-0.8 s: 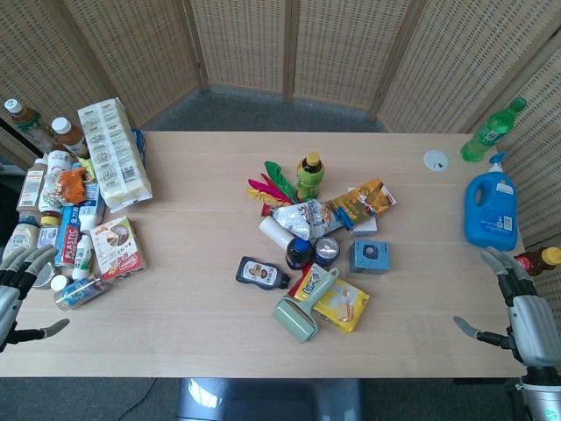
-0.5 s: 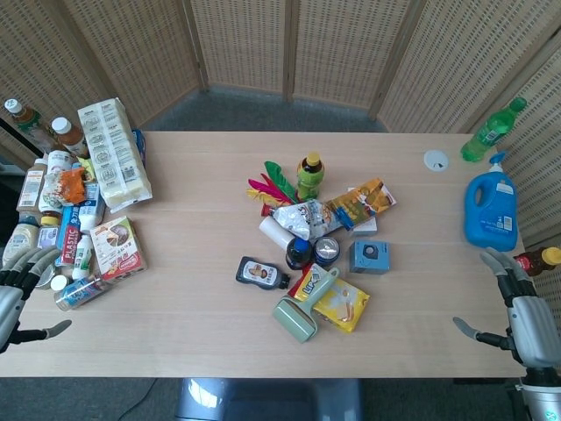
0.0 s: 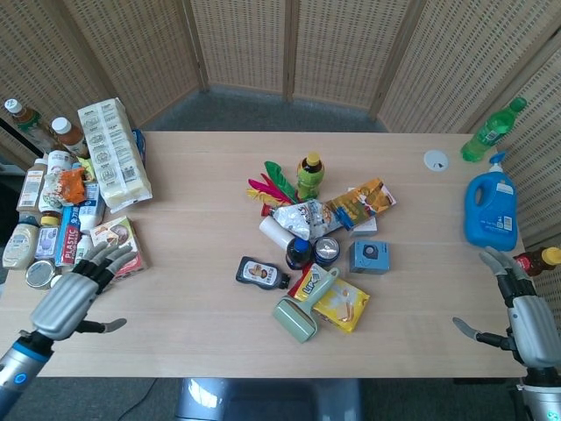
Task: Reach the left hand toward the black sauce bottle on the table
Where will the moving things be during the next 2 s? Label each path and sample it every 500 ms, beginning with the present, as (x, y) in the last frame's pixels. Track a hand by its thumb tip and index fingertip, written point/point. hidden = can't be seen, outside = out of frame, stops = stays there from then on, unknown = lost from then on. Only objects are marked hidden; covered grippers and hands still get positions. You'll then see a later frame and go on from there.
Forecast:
left robot hand: (126, 321)/(137, 254) (192, 303)/(213, 243) (229, 300)/(254, 247) (245, 302)/(272, 252) (249, 302)/(274, 256)
right robot hand: (453, 318)/(479, 253) (451, 323)/(477, 256) (457, 321)/(485, 255) (464, 319)/(495, 252) (467, 318)/(499, 251)

